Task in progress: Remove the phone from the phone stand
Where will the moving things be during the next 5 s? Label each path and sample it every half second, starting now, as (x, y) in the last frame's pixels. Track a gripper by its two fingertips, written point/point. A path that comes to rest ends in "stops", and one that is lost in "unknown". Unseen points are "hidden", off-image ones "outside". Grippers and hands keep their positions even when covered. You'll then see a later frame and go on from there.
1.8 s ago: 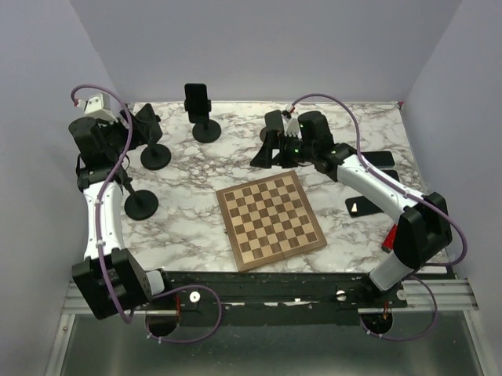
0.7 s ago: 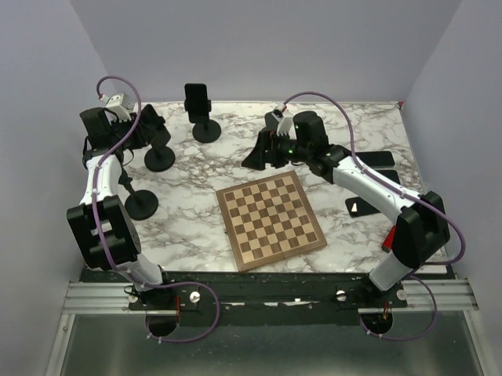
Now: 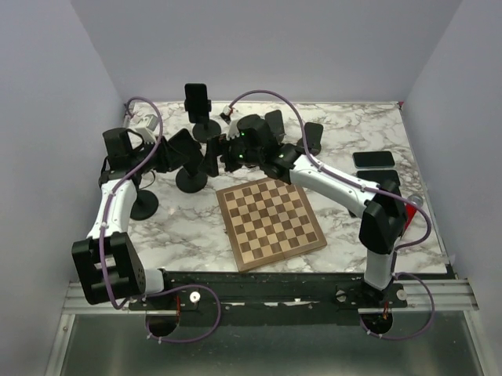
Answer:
black smartphone: (186, 150) (191, 151) (192, 152) (193, 152) stops
robot's left gripper: (186, 157)/(189, 158) (186, 163)/(201, 163) (183, 161)/(193, 163) (181, 158)/(189, 160) (182, 159)/(190, 162) (179, 159)/(188, 162) (178, 160)/(187, 162) (183, 161)/(190, 163) (186, 156)/(192, 158) (188, 155)/(194, 157) (191, 152)/(195, 154)
robot's right gripper: (199, 169)/(219, 160) (194, 163)/(216, 153) (189, 159)/(211, 148) (181, 155)/(203, 144) (184, 143)/(208, 134) (174, 150)/(199, 138) (176, 150)/(198, 138) (178, 149)/(197, 138) (182, 145)/(198, 134) stops

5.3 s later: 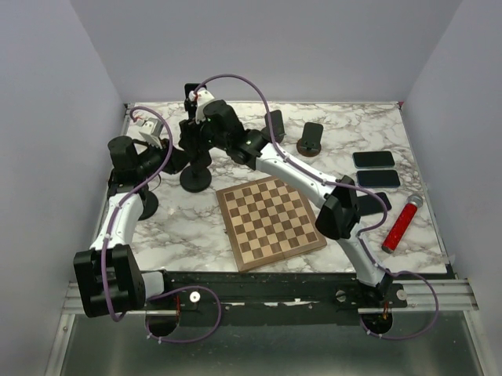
black smartphone: (196, 150) (197, 150) (198, 152) (199, 153) (201, 153) (204, 151) (236, 142) (335, 132) (348, 133) (359, 135) (357, 139)
black round-base clamp phone stand: (195, 167) (196, 166) (195, 167) (194, 167) (193, 165) (189, 162) (175, 160) (160, 158) stops
robot's left gripper: (189, 152)/(193, 154) (189, 154)/(193, 155) (189, 154)/(193, 155) (190, 154)/(194, 156) (187, 152)/(191, 154) (179, 150)/(183, 151) (161, 151)/(166, 150) (149, 148)/(153, 147) (145, 157)/(159, 150) (139, 150)/(156, 143) (138, 151)/(158, 143)
robot's right gripper: (183, 142)/(201, 132) (184, 144)/(200, 132) (187, 144)/(200, 132) (190, 145)/(199, 132) (193, 144)/(200, 132) (192, 139)/(201, 133) (218, 129)/(234, 125) (334, 113)/(348, 124) (372, 114)/(377, 132) (368, 125)/(370, 143) (366, 131)/(367, 148)

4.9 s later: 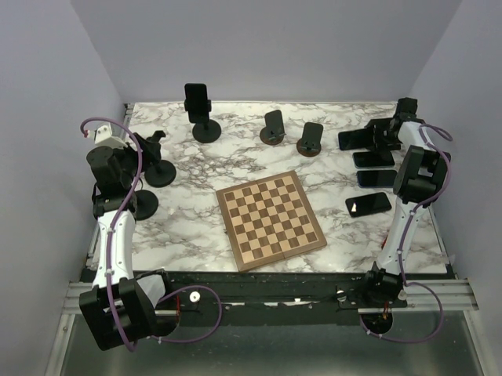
black smartphone: (197, 103) (197, 103) (197, 103) (197, 103) (197, 103) (197, 103) (197, 103) (198, 103) (202, 104) (210, 115) (231, 130)
black round-base clamp phone stand: (204, 121) (204, 121) (204, 121) (204, 121) (204, 121) (204, 121) (204, 121) (204, 121) (206, 123) (214, 137) (231, 151)
robot's left gripper: (138, 151)/(158, 143) (138, 151)/(158, 143) (139, 149)/(159, 142) (146, 144)/(164, 141) (162, 134)/(180, 134) (184, 100)/(196, 101) (184, 99)/(196, 101) (185, 87)/(196, 89) (199, 97)/(201, 97) (205, 110)/(205, 110) (228, 126)/(228, 126)
robot's right gripper: (366, 131)/(367, 148) (365, 128)/(366, 147) (363, 128)/(366, 150) (353, 115)/(365, 135) (298, 122)/(317, 132) (298, 121)/(317, 127) (296, 126)/(315, 131) (296, 128)/(314, 131) (294, 129)/(312, 132) (273, 140)/(291, 141) (251, 147)/(270, 147)

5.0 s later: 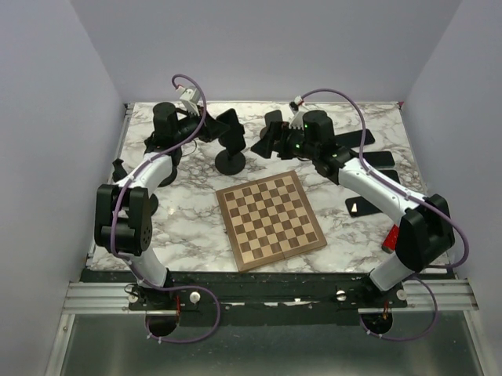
robot's left gripper: (227, 125)/(227, 125) (217, 133)/(231, 136) (187, 146)/(205, 147) (190, 159)/(205, 157) (197, 159)/(210, 156) (208, 148)/(219, 148) (210, 151)/(220, 152) (206, 154)/(217, 155) (209, 147)/(222, 149) (217, 137)/(227, 141) (226, 133)/(233, 136)
robot's right gripper: (252, 148)/(271, 147) (242, 140)/(263, 136) (218, 143)/(242, 133) (213, 125)/(237, 118) (215, 128)/(236, 121) (215, 129)/(235, 121) (213, 135)/(236, 125) (216, 136)/(237, 127) (219, 134)/(238, 126) (224, 130)/(242, 122) (224, 129)/(242, 121)

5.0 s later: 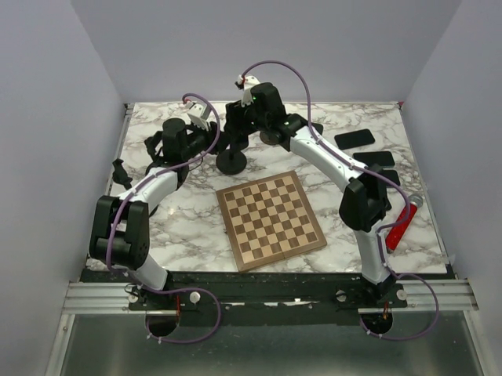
black smartphone: (236, 132) (236, 132) (234, 137) (235, 141) (238, 141) (252, 134) (306, 113) (347, 135) (346, 154) (335, 173) (336, 176)
black round-base clamp phone stand: (231, 151) (231, 151) (231, 153) (231, 154) (230, 153) (229, 148) (217, 138) stops
robot's left gripper: (226, 133)/(233, 136) (229, 135)/(233, 136) (225, 140)/(229, 142) (227, 142)/(230, 144) (225, 141)/(229, 143) (220, 131)/(224, 132) (210, 126)/(215, 126) (195, 125)/(214, 124) (189, 102)/(211, 100) (182, 104)/(207, 107) (170, 132)/(198, 138)
robot's right gripper: (224, 129)/(242, 121) (225, 128)/(243, 120) (226, 132)/(242, 122) (229, 135)/(241, 122) (231, 137)/(241, 124) (235, 125)/(247, 119) (299, 99)/(315, 105) (352, 118)/(368, 132) (345, 141)/(363, 152) (329, 163)/(347, 169) (329, 166)/(348, 172)

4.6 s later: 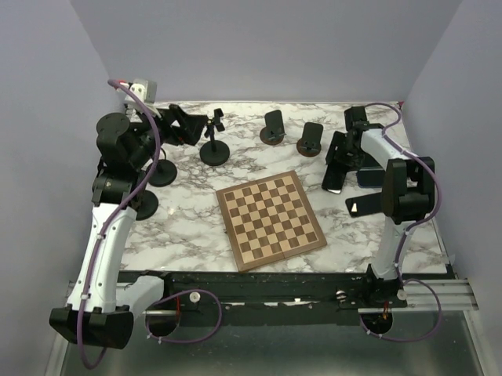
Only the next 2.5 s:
robot's left gripper: (180, 110)/(205, 115) (167, 130)/(195, 136) (160, 129)/(190, 134) (160, 129)/(190, 134) (153, 133)/(184, 138) (125, 142)/(159, 143)
robot's right gripper: (329, 164)/(347, 170) (330, 167)/(348, 173) (330, 167)/(350, 174) (331, 159)/(353, 165) (348, 110)/(373, 118) (380, 108)/(407, 110)

